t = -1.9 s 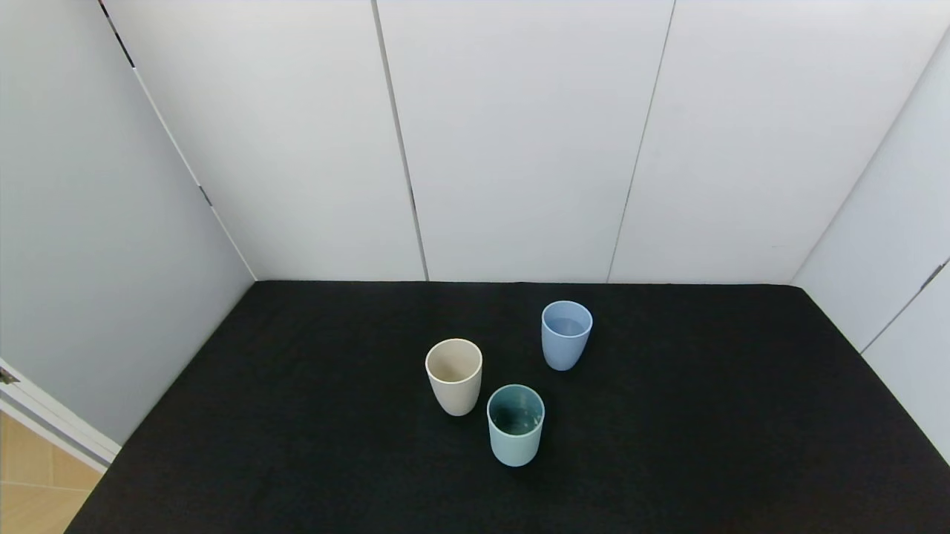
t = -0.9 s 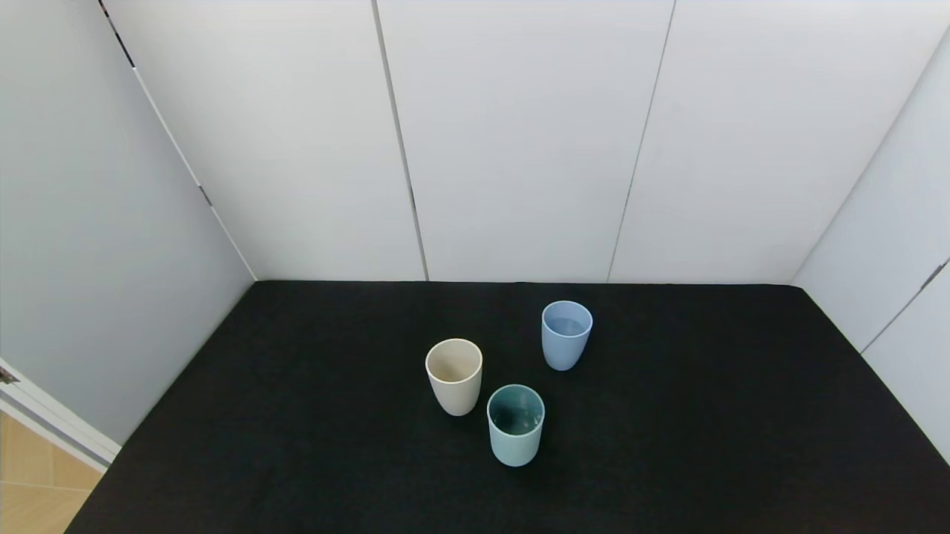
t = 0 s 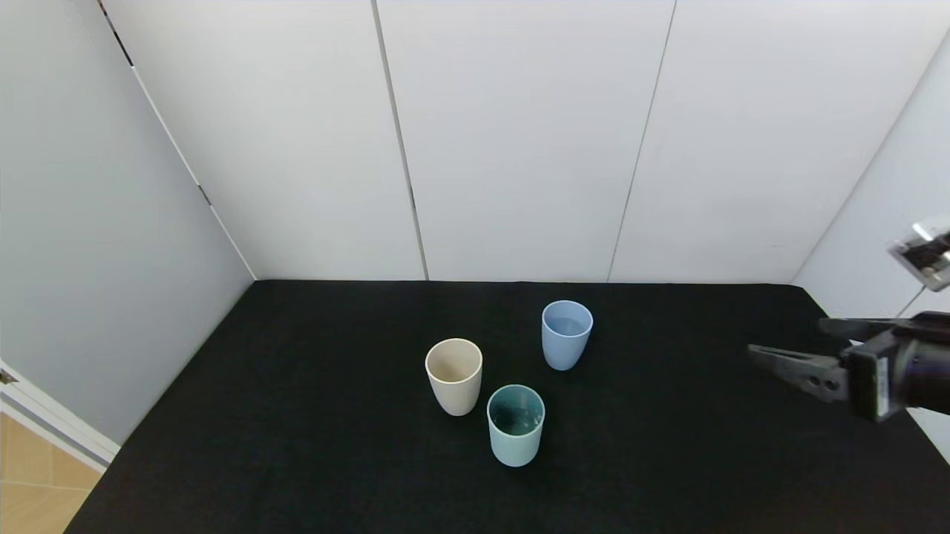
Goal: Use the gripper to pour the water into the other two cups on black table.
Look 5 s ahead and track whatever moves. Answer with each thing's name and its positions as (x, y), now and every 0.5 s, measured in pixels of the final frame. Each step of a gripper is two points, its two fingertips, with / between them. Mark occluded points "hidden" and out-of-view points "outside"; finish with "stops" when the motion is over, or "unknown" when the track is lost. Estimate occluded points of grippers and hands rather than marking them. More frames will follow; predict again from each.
light blue cup: (566, 334) (566, 334) (566, 334) (566, 334) (566, 334) (566, 334) (566, 334) (566, 333) (566, 331) (564, 324) (558, 309)
robot's right gripper: (756, 351)/(822, 325) (673, 347)/(728, 327) (618, 362)/(667, 340) (580, 367)/(626, 343) (561, 355)/(606, 333) (551, 347)/(594, 327) (543, 341)/(586, 322) (537, 341)/(581, 322) (543, 333)/(577, 319) (541, 331)/(575, 318) (534, 313)/(570, 298)

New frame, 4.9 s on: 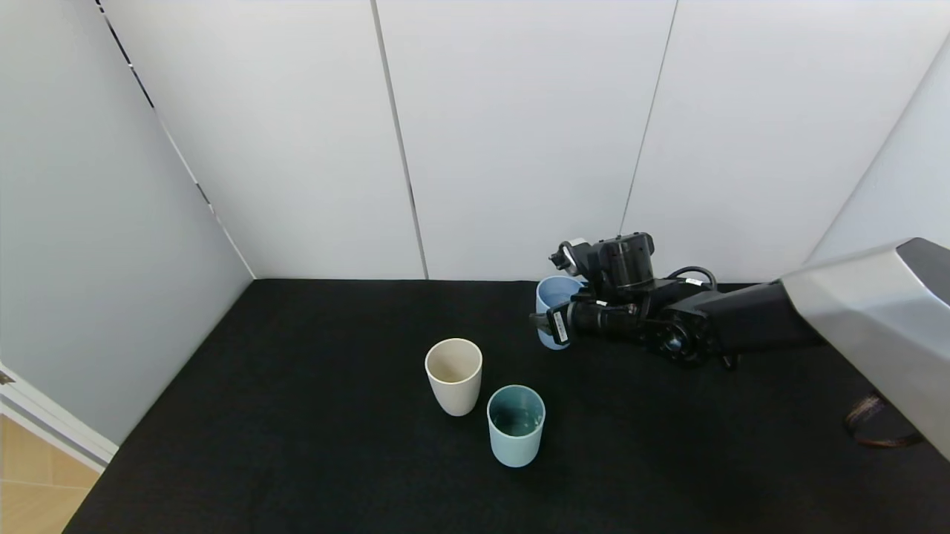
light blue cup: (560, 311) (546, 293) (532, 291) (519, 296) (514, 305) (509, 306) (502, 295) (494, 287) (490, 288) (487, 294) (486, 300)
robot's right gripper: (535, 316)/(571, 301) (521, 298)/(559, 278) (511, 301)/(549, 273) (503, 311)/(538, 276) (505, 323)/(534, 282) (503, 324)/(529, 281) (496, 315)/(522, 272) (489, 299)/(516, 256) (481, 304)/(508, 261) (482, 315)/(506, 272) (483, 320)/(504, 275)

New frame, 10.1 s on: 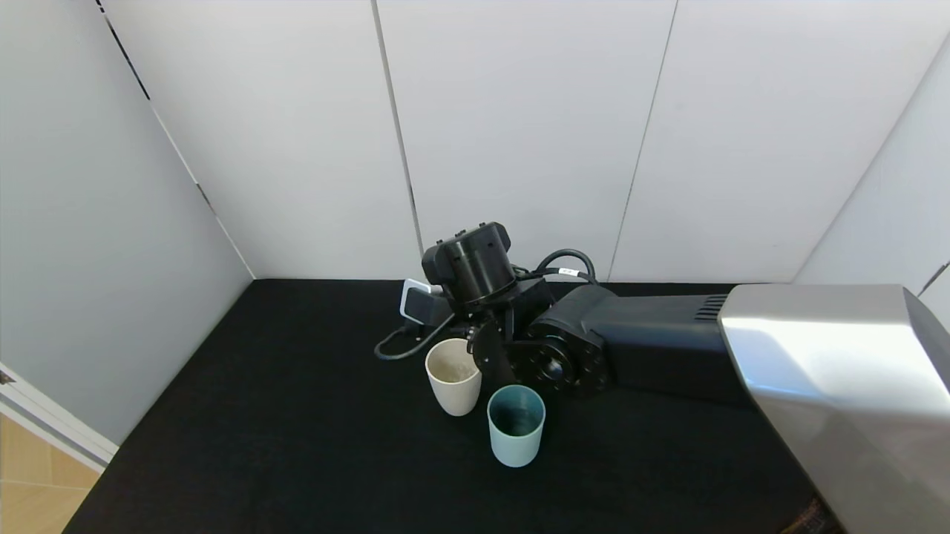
light blue cup: (478, 301) (488, 292) (524, 297) (568, 304) (587, 318) (583, 329) (572, 340) (562, 350) (559, 355) stops
robot's right gripper: (486, 319)/(498, 270) (491, 310)/(514, 264) (525, 316)/(551, 271) (565, 327)/(593, 279) (583, 343)/(612, 291) (577, 351)/(603, 298) (573, 362)/(591, 308) (570, 369)/(582, 316) (566, 375)/(573, 322) stops

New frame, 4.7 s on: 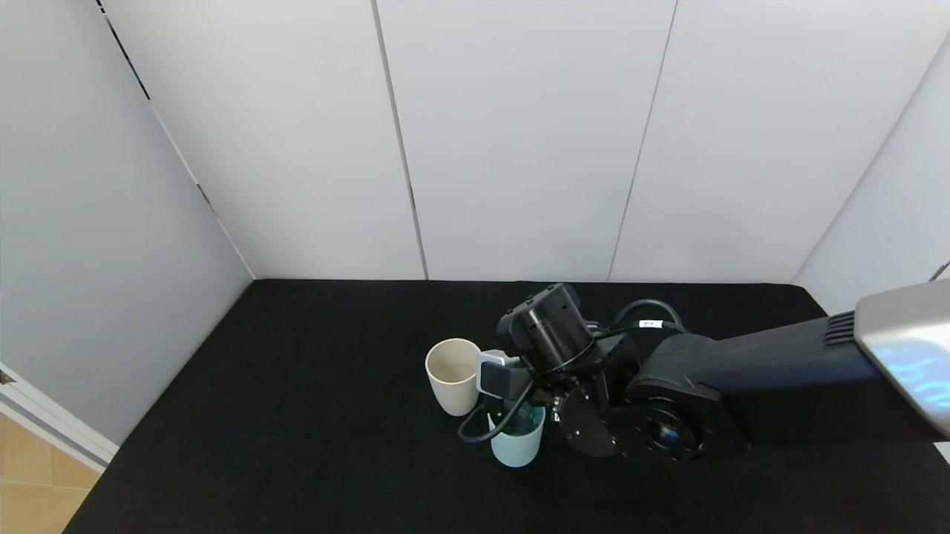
light blue cup: (555, 362) (557, 359) (560, 356) (561, 355) (560, 355) (559, 354) (558, 353) (557, 354) (557, 358) (558, 352) (604, 325)
robot's right gripper: (564, 380)/(567, 326) (569, 378)/(570, 324) (565, 378)/(564, 323) (571, 375)/(567, 320) (566, 377)/(561, 321) (566, 375)/(559, 319) (565, 375)/(557, 319) (563, 377)/(555, 321) (559, 381)/(556, 325) (549, 381)/(566, 326) (572, 352)/(608, 308)

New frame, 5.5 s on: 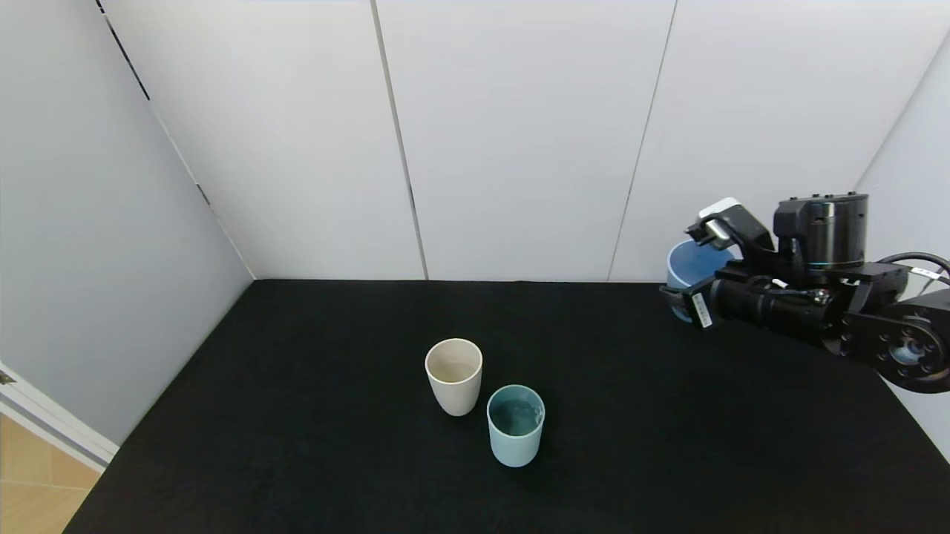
light blue cup: (696, 279) (747, 284) (744, 311) (730, 337) (724, 349) (721, 355) stops
robot's right gripper: (664, 291)/(710, 268) (716, 289)/(764, 281) (711, 321)/(756, 315) (699, 340)/(742, 334) (694, 351)/(736, 344) (692, 357)/(734, 350) (689, 361)/(735, 353) (685, 358)/(737, 349) (691, 342)/(746, 333) (711, 316)/(774, 304) (773, 341)/(853, 329)

